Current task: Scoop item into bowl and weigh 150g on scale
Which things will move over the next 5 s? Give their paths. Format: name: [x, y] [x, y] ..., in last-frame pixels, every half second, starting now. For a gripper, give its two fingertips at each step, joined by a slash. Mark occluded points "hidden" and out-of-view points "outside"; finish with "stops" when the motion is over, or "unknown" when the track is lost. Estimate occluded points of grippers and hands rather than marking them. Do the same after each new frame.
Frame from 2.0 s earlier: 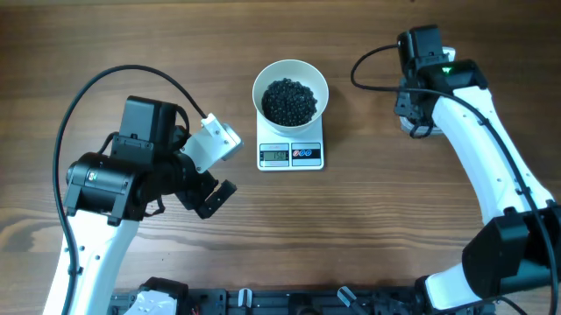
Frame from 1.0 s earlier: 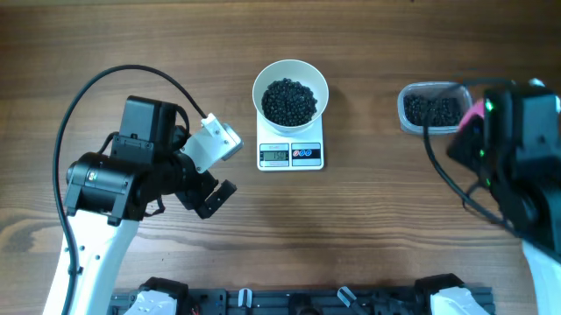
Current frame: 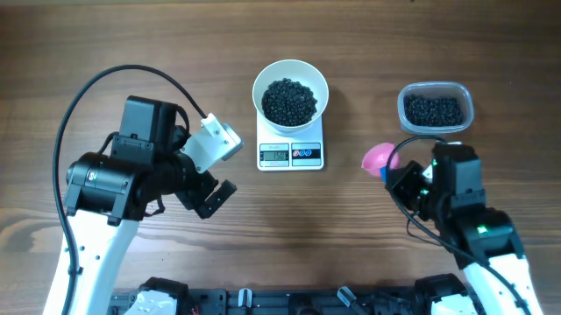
pink scoop with blue handle: [387, 171] [373, 174] [364, 179] [363, 186] stops
robot's right gripper: [389, 175]/[389, 176] [373, 176]/[373, 177] [373, 192]/[378, 199] [369, 172]/[387, 200] [408, 98]/[406, 120] [412, 112]/[407, 139] [439, 139]/[470, 150] [413, 154]/[462, 152] [402, 162]/[451, 157] stops

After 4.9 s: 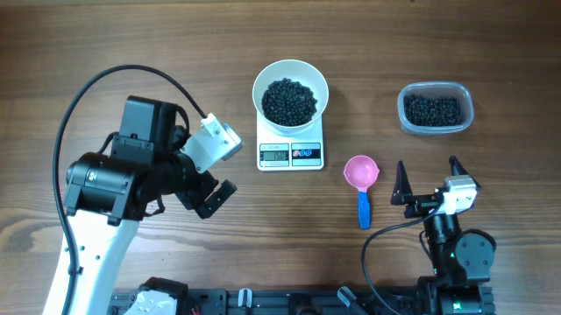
robot's left gripper: [203, 150]/[234, 189] [203, 150]/[234, 189] [201, 154]/[235, 190] [192, 156]/[234, 180] [168, 173]/[214, 187] [168, 175]/[215, 187] [172, 165]/[218, 177] [161, 164]/[208, 170] stops

